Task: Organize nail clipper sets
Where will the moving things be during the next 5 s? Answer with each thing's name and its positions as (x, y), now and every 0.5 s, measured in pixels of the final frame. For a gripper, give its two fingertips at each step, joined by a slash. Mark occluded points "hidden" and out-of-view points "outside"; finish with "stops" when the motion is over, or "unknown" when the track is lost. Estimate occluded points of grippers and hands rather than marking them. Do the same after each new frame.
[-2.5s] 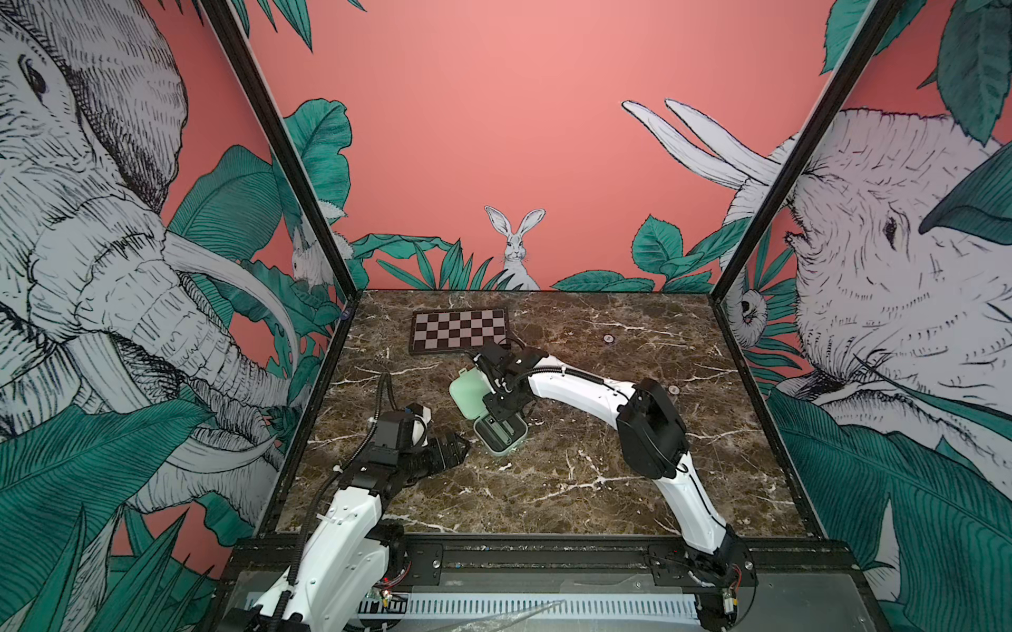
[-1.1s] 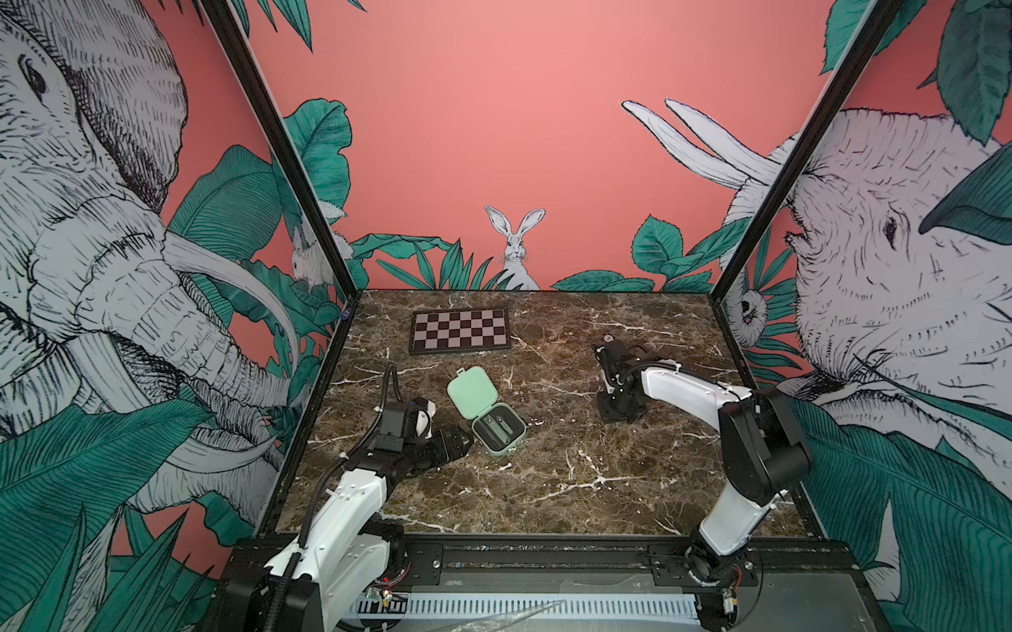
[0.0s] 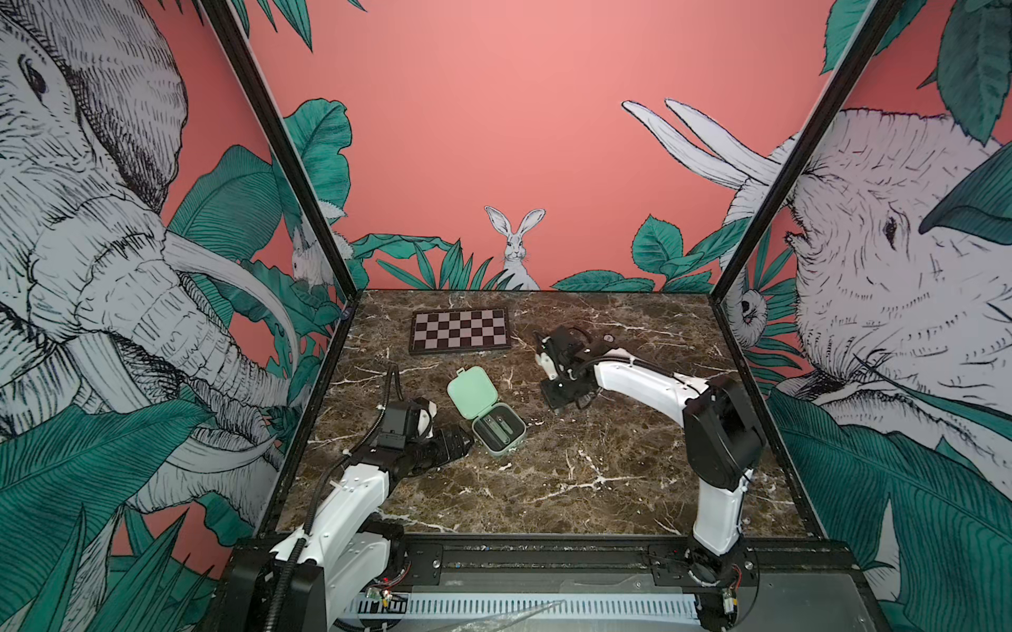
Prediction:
robot's left gripper: (444, 452)/(473, 439) (444, 450)/(473, 437) (443, 450)/(472, 437) (443, 450)/(472, 437) (443, 450)/(473, 437) (443, 450)/(473, 437) (443, 450)/(472, 437) (443, 450)/(472, 437) (442, 450)/(472, 436) (429, 419)/(452, 405) (418, 388)/(435, 374)
robot's right gripper: (549, 401)/(552, 400) (509, 412)/(511, 410) (500, 417)/(502, 415) (502, 417)/(504, 415) (502, 419)/(506, 416) (500, 414)/(510, 408) (503, 408)/(505, 407) (497, 403)/(499, 402) (500, 410)/(501, 409) (493, 397)/(497, 395) (529, 436)/(533, 435)

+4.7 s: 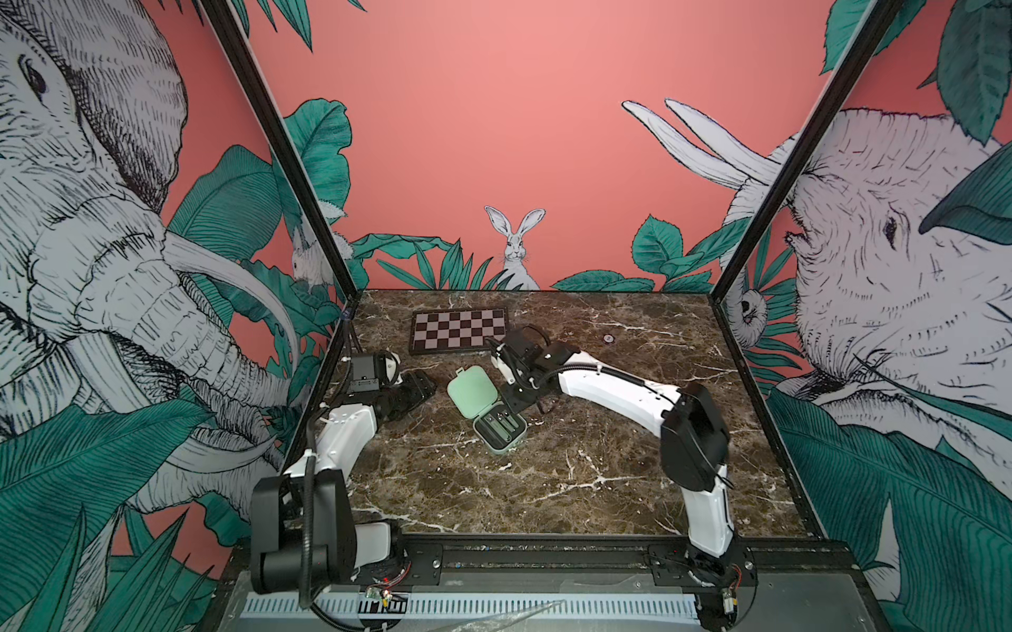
robot's left gripper: (419, 398)/(438, 383) (427, 382)/(444, 371) (453, 387)/(467, 378) (482, 409)/(498, 404) (492, 413)/(507, 407) (492, 412)/(507, 406) (479, 410)/(499, 405) (460, 417)/(485, 415) (468, 408)/(484, 407) stops
robot's right gripper: (507, 403)/(511, 401) (530, 447)/(534, 446) (522, 427)/(525, 427) (519, 413)/(525, 412) (525, 410)/(535, 410) (512, 420)/(520, 422) (508, 415)/(515, 417) (506, 412)/(513, 413) (505, 409)/(514, 411) (503, 405)/(513, 408) (500, 399)/(506, 401)

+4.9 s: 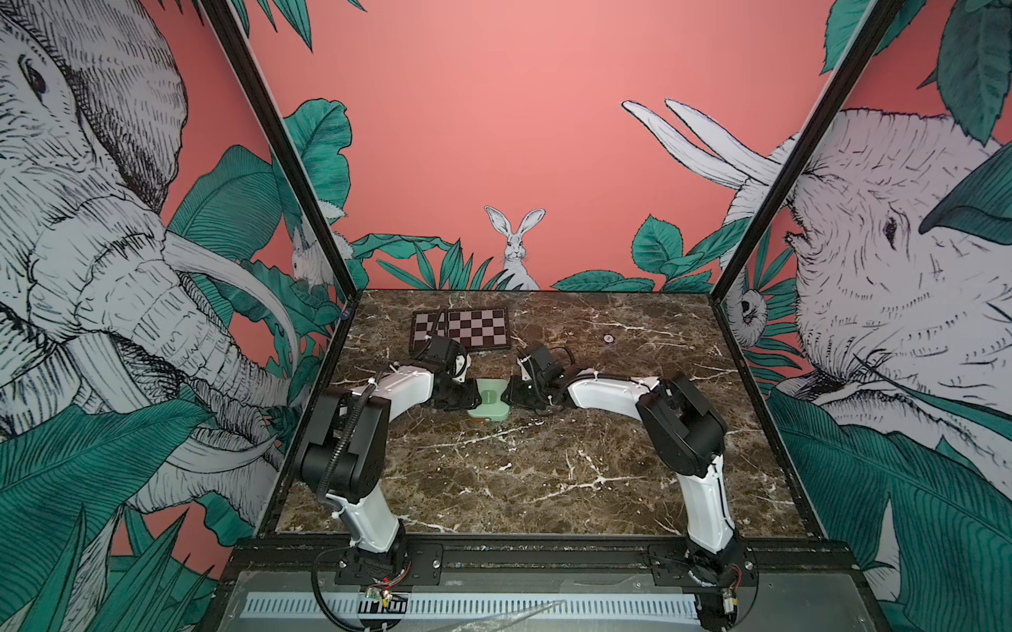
robot's left gripper: (469, 403)/(481, 402) (466, 398)/(477, 396) (474, 401)/(485, 400) (482, 402)/(492, 401) (484, 403)/(494, 402) (484, 403)/(494, 402) (484, 402)/(494, 402) (484, 401)/(493, 400) (481, 398)/(492, 397) (461, 400)/(493, 402) (409, 344)/(452, 350)
robot's right gripper: (500, 400)/(508, 403) (498, 393)/(502, 395) (503, 399)/(514, 402) (509, 403)/(523, 406) (515, 406)/(531, 409) (517, 406)/(532, 410) (514, 402)/(528, 405) (512, 399)/(523, 403) (509, 395)/(522, 400) (554, 369)/(578, 375) (632, 366)/(676, 365)

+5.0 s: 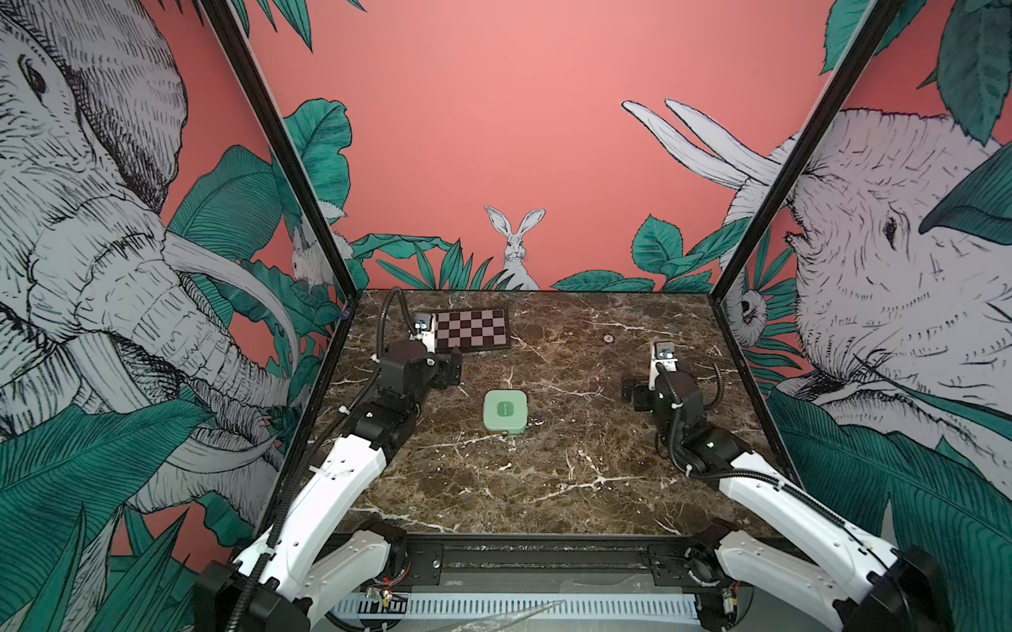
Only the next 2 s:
robot's left gripper: (411, 342)/(454, 348) (384, 393)/(422, 394) (391, 372)/(428, 374) stops
robot's right gripper: (626, 367)/(669, 365) (658, 395)/(698, 397) (662, 376)/(702, 381) (654, 381)/(692, 383) (660, 376)/(698, 380)

